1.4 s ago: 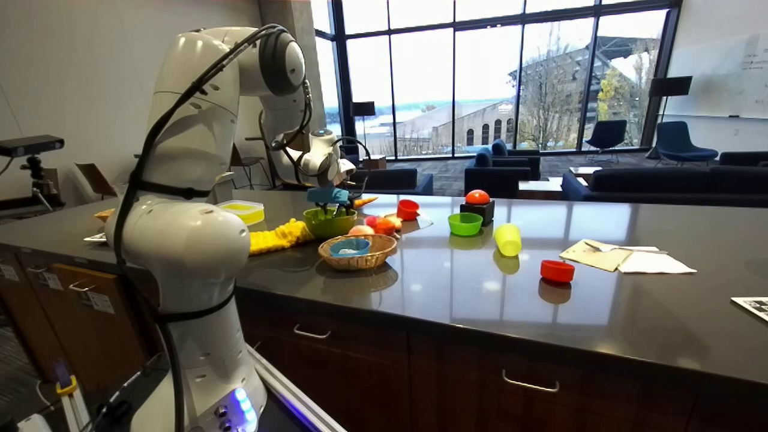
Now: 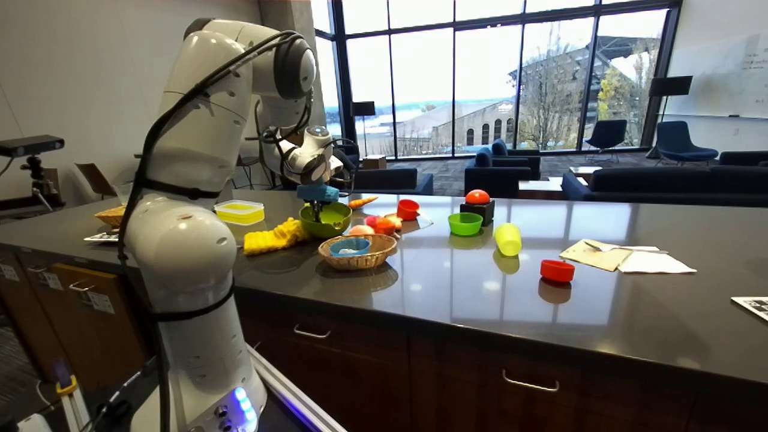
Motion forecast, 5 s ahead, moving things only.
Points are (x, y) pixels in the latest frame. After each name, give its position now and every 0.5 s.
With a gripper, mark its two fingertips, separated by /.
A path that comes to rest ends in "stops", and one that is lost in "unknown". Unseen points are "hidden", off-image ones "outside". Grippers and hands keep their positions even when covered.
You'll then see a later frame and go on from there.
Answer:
black utensil: (317, 212) (316, 212) (315, 212) (315, 210) (316, 205) (317, 201) (307, 197) (297, 194) (287, 190) (278, 188) (297, 193)
robot gripper: (313, 209)/(319, 209) (310, 206)/(316, 206) (308, 203)/(314, 203) (306, 199)/(312, 199) (307, 193)/(313, 193) (308, 188)/(314, 188) (299, 182)/(305, 183) (289, 176)/(295, 178) (279, 171)/(284, 174) (272, 166)/(276, 170) (293, 173)/(298, 176)

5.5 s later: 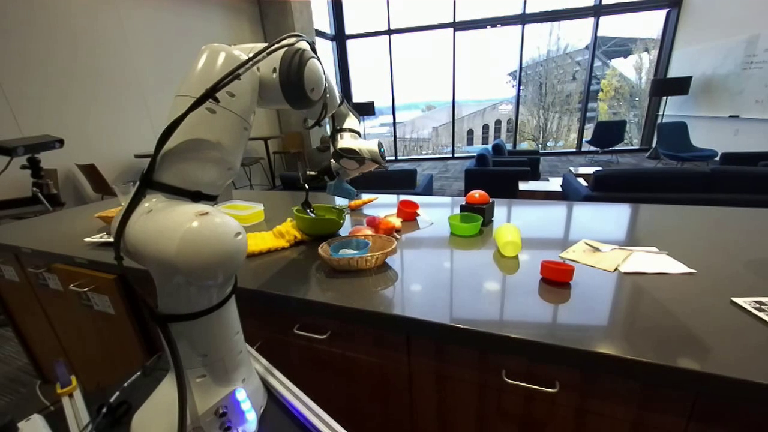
robot gripper: (302, 185)/(308, 187) (306, 191)/(312, 193) (310, 197)/(316, 198) (309, 200)/(315, 201) (303, 201)/(309, 203) (315, 200)/(321, 202) (308, 202)/(314, 203) (298, 198)/(304, 199) (300, 199)/(306, 199) (286, 200)/(309, 197) (252, 181)/(284, 178)

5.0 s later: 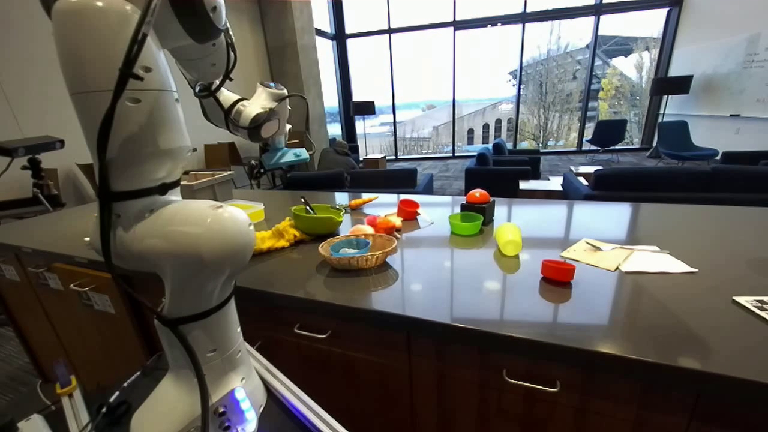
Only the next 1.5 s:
robot gripper: (252, 181)/(284, 178) (273, 152)/(308, 146) (301, 156)/(334, 146) (312, 172)/(346, 161)

